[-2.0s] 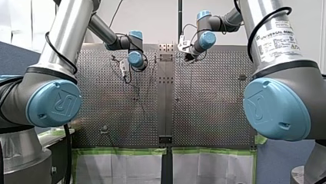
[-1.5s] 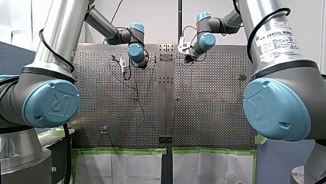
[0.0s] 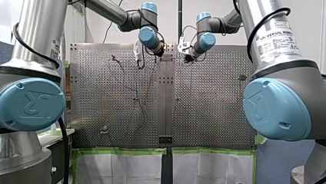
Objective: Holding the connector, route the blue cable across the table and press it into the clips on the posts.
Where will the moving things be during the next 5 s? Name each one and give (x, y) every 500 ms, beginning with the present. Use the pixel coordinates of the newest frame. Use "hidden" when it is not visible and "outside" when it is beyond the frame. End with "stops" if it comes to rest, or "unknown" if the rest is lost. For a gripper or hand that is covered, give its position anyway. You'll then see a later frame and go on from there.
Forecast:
robot's left gripper: (161, 50) (162, 55) (166, 55) (167, 60) (167, 63) (166, 63) (164, 63) (163, 63) (162, 62) (162, 63) (170, 59)
robot's right gripper: (186, 59) (186, 59) (186, 59) (186, 59) (186, 59) (187, 59) (187, 59) (187, 59) (186, 59) (185, 66) (187, 75)

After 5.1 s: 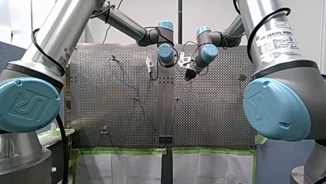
robot's left gripper: (170, 61) (169, 79) (165, 98) (165, 105) (167, 107) (168, 103) (169, 100) (168, 100) (168, 98) (168, 99) (172, 97)
robot's right gripper: (187, 77) (190, 82) (193, 89) (194, 95) (196, 100) (200, 100) (204, 99) (207, 98) stops

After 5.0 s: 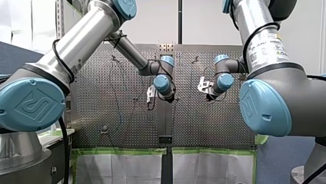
robot's left gripper: (172, 97) (181, 94) (189, 98) (189, 96) (188, 98) (189, 98) (190, 97) (191, 100) (190, 99) (189, 92) (190, 78)
robot's right gripper: (208, 97) (209, 97) (212, 98) (211, 99) (211, 96) (210, 96) (208, 95) (209, 95) (209, 95) (209, 85) (208, 69)

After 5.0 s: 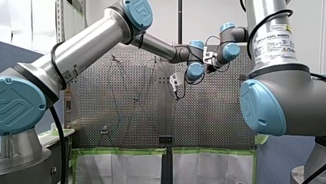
robot's left gripper: (190, 78) (189, 69) (187, 65) (188, 62) (185, 63) (186, 65) (188, 67) (190, 61) (186, 51) (178, 46) (177, 35)
robot's right gripper: (208, 69) (210, 61) (209, 57) (209, 56) (210, 56) (211, 56) (211, 56) stops

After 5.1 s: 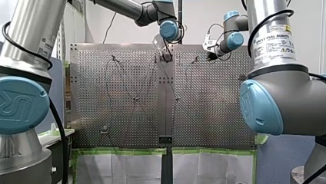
robot's left gripper: (177, 33) (173, 28) (174, 51) (174, 74) (171, 82) (166, 88) (161, 94) (155, 99) stops

